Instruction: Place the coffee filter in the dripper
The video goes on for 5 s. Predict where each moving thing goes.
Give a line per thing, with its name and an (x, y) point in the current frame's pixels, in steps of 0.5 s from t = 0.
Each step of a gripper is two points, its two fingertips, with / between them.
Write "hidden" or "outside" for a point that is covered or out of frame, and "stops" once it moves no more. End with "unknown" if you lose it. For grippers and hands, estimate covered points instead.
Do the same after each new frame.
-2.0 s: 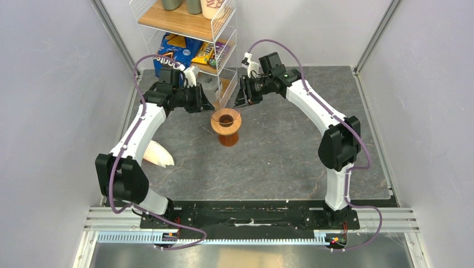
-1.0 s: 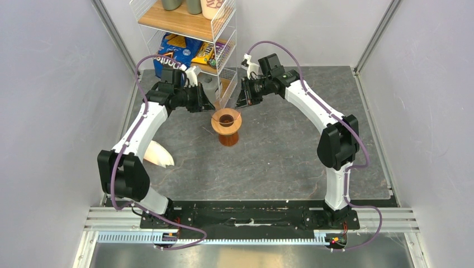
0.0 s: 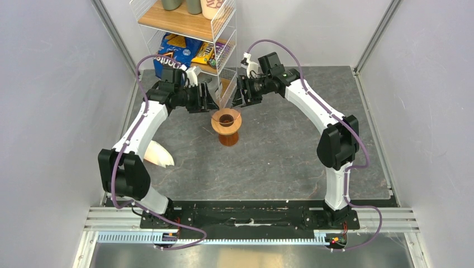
robot's left gripper: (209, 110)/(219, 108) (191, 102)/(205, 101) (168, 122)/(182, 133) (166, 127)/(166, 142) (163, 138)/(162, 143) (163, 142)/(161, 147) (162, 144)/(160, 148) (161, 146)/(160, 148) (161, 147)/(161, 147) (162, 143)/(162, 143) (163, 144)/(162, 148)
robot's right gripper: (231, 107)/(240, 106) (230, 100)/(243, 97) (242, 117)/(252, 107) (241, 129)/(251, 118) (246, 133)/(255, 120) stops

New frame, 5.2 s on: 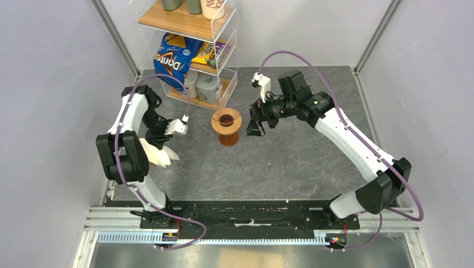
white paper coffee filter: (161, 151) (162, 151) (165, 146) (172, 130) (201, 127) (221, 127) (224, 125) (228, 120) (233, 115) (236, 112) (232, 118)
robot's left gripper: (163, 144)/(162, 149) (162, 146)/(162, 146) (163, 142)/(163, 142) (166, 124)/(166, 124) (190, 129)/(190, 129) (208, 121)/(208, 121) (215, 119)/(215, 119) (199, 94)/(213, 108) (210, 95)/(215, 92) (211, 113)/(214, 108) (222, 118)/(223, 115)
robot's right gripper: (245, 134)/(255, 122) (245, 134)/(255, 122) (245, 134)/(255, 122) (244, 131)/(253, 118) (247, 130)/(254, 115) (240, 137)/(247, 119) (234, 127)/(234, 126) (255, 104)/(255, 104) (254, 107)/(254, 107) (250, 109)/(250, 109) (244, 115)/(244, 115)

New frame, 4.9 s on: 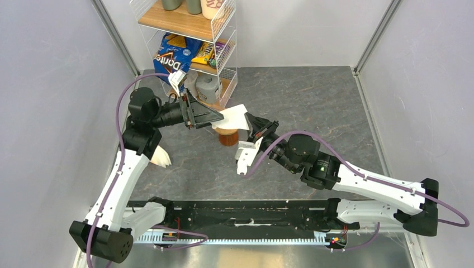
white paper coffee filter: (233, 118) (230, 117) (231, 142) (235, 154) (237, 152) (238, 154) (240, 163) (240, 167) (239, 169) stops
robot's left gripper: (221, 119)/(223, 116) (224, 111)/(224, 111) (226, 135)/(226, 135) (231, 152)/(231, 152) (237, 146)/(237, 146) (217, 135)/(220, 149) (220, 152)/(220, 160) (224, 156)/(223, 163) (226, 159)/(224, 164) (225, 165)/(225, 165) (227, 160)/(227, 160)
robot's right gripper: (244, 114)/(244, 114) (241, 131)/(244, 114) (256, 151)/(262, 124) (246, 164)/(249, 142) (244, 154)/(244, 154) (250, 155)/(250, 155) (249, 166)/(249, 166) (248, 168)/(248, 168) stops

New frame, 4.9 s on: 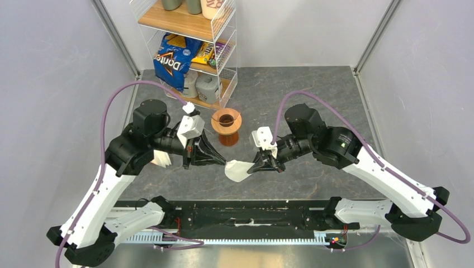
white paper coffee filter: (238, 170) (236, 172) (238, 171) (240, 172) (240, 174) (239, 173) (237, 171) (234, 165) (233, 165) (233, 164) (233, 160)
robot's left gripper: (226, 162)/(226, 162) (232, 160)/(232, 160) (234, 159)/(234, 159) (218, 161)/(218, 171) (225, 156)/(224, 166) (226, 160)/(225, 170) (229, 162)/(228, 170) (234, 163)/(234, 163) (235, 161)/(235, 161) (238, 154)/(238, 164) (239, 155)/(239, 161)

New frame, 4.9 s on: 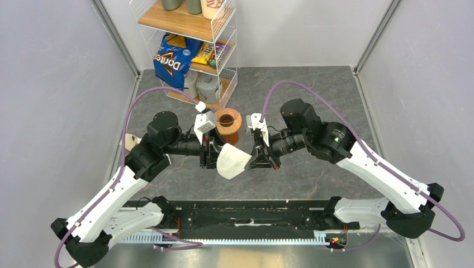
white paper coffee filter: (233, 161) (235, 157) (238, 152) (237, 151) (236, 150) (238, 141) (244, 121) (249, 101) stops
robot's left gripper: (239, 155)/(239, 162) (239, 159)/(239, 159) (241, 154)/(241, 154) (242, 153)/(242, 153) (243, 151)/(243, 151) (237, 140)/(237, 140) (251, 106)/(251, 106) (256, 104)/(256, 104) stops
robot's right gripper: (245, 167)/(245, 167) (249, 173)/(248, 149) (252, 163)/(249, 136) (251, 157)/(249, 141) (251, 156)/(249, 146) (252, 150)/(258, 131) (253, 116)/(269, 100) (249, 115)/(265, 99) (258, 101)/(269, 93) (256, 105)/(271, 92) (268, 99)/(270, 97)

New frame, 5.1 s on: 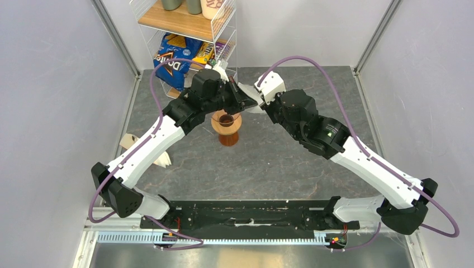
white paper coffee filter: (250, 98) (252, 103) (253, 110) (251, 111) (251, 115) (249, 118) stops
robot's left gripper: (257, 103)/(257, 103) (235, 103)/(247, 101) (237, 102)/(248, 107) (236, 103)/(247, 109) (232, 100)/(245, 108) (241, 109)/(245, 112) (239, 111)/(245, 115) (235, 109)/(244, 115) (237, 110)/(241, 113) (241, 112)/(241, 112) (241, 110)/(245, 113)
robot's right gripper: (269, 98)/(269, 98) (267, 103)/(267, 103) (263, 110)/(263, 110) (261, 111)/(261, 111) (261, 116)/(261, 116) (260, 116)/(260, 116) (261, 112)/(261, 112) (257, 114)/(257, 114) stops

